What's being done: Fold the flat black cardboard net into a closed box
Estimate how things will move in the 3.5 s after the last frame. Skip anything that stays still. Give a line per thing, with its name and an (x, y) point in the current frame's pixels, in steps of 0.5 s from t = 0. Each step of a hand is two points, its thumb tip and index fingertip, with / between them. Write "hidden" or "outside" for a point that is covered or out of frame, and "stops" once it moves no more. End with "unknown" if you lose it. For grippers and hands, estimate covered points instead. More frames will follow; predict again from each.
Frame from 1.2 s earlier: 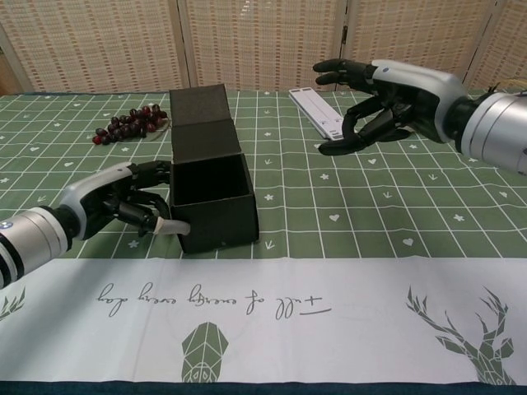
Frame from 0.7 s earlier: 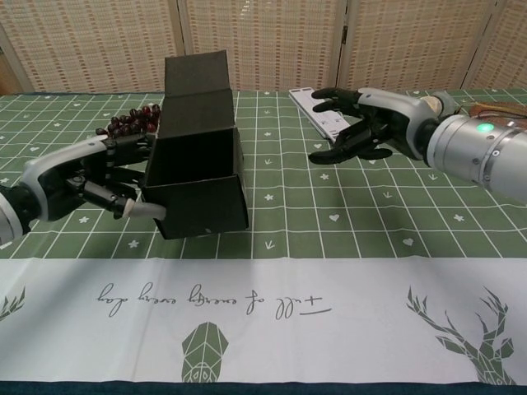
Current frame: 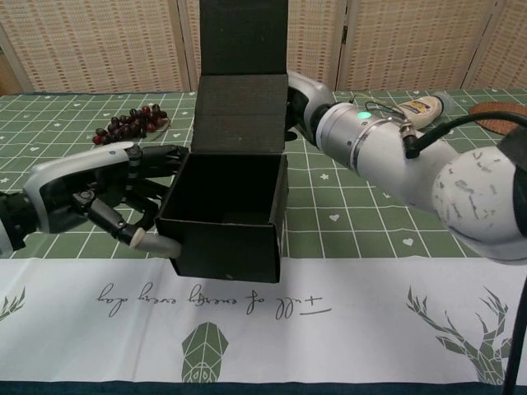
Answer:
black cardboard box: (231, 174) (214, 202) (200, 200) (193, 203) (194, 201) (195, 196) (200, 188) (202, 186)
left robot hand: (179, 249)/(188, 152) (179, 244)/(179, 163) (160, 225)/(162, 157) (131, 226)/(138, 148) (97, 220)/(107, 134) (83, 211)/(93, 121) (69, 206)/(82, 113) outside
right robot hand: (226, 128)/(231, 77) (182, 114)/(202, 59) (187, 167)/(180, 83) (189, 193)/(161, 102) (201, 204)/(159, 126) (213, 205)/(184, 162) (225, 185)/(189, 140) (380, 128)/(340, 69)

